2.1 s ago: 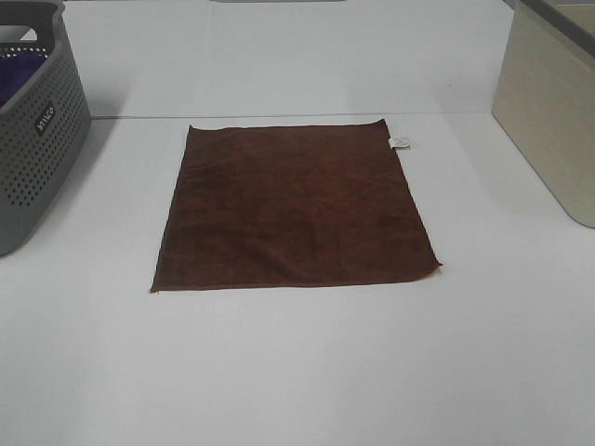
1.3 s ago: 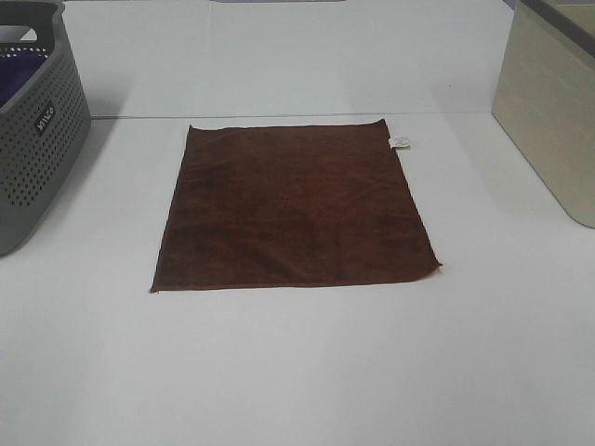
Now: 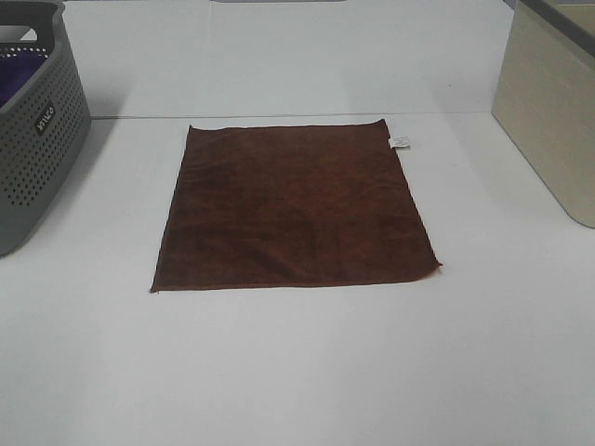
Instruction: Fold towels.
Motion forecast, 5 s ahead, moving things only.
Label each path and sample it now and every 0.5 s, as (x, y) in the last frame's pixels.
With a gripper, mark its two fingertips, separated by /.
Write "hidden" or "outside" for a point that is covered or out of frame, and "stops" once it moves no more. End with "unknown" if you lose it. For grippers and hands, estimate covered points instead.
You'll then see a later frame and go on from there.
left gripper: outside outside outside outside outside outside outside outside (90, 240)/(40, 279) (141, 240)/(99, 277) (162, 234)/(125, 270)
right gripper: outside outside outside outside outside outside outside (526, 218)/(579, 257) (450, 224)/(508, 254) (422, 206)/(473, 236) (412, 220)/(459, 248)

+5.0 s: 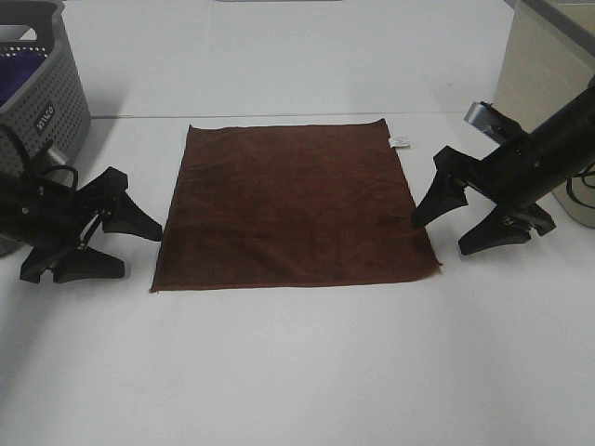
brown towel: (293, 208) (293, 208) (294, 203) (295, 208) (294, 240) (292, 239) (290, 211) (291, 206) (292, 209) stops
left gripper: (162, 234)/(125, 270) (180, 224)/(151, 263) (218, 241)/(194, 261) (199, 272)/(192, 278) (182, 304)/(174, 311) (182, 265)/(174, 271) (203, 167)/(196, 172) (210, 159)/(203, 164) (218, 159)/(194, 172) (222, 162)/(187, 180) (212, 184)/(188, 195)
right gripper: (412, 220)/(459, 248) (393, 225)/(431, 252) (374, 236)/(403, 250) (396, 257)/(407, 260) (407, 295)/(420, 298) (404, 253)/(415, 257) (387, 170)/(396, 173) (382, 165)/(391, 168) (374, 160)/(402, 173) (371, 158)/(419, 179) (381, 163)/(433, 184)

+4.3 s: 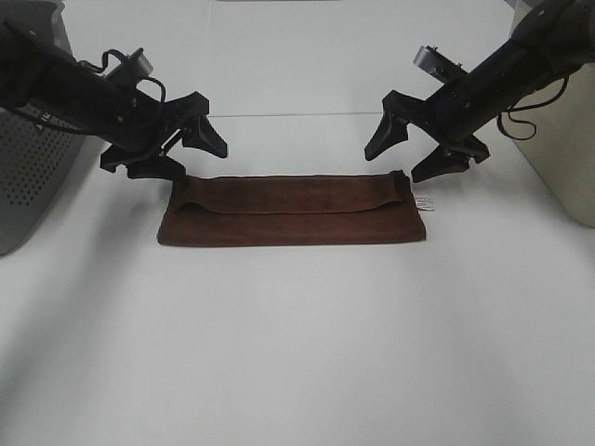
brown towel: (292, 211) (292, 212) (292, 212) (291, 212) (284, 208) (280, 207) (287, 211) stops
left gripper: (227, 152)/(186, 173) (217, 174)/(188, 188) (206, 195)/(189, 203) (206, 205)/(199, 208) (249, 171)/(242, 174) (295, 146)/(282, 155) (327, 122)/(290, 149) (285, 93)/(243, 122) (247, 89)/(205, 114) (232, 69)/(185, 91) outside
right gripper: (366, 155)/(413, 177) (377, 160)/(426, 182) (387, 166)/(440, 186) (395, 170)/(451, 190) (395, 170)/(451, 190) (395, 170)/(451, 190) (381, 161)/(433, 186) (311, 138)/(350, 172) (268, 144)/(298, 182) (274, 168)/(302, 204) (304, 127)/(344, 160)

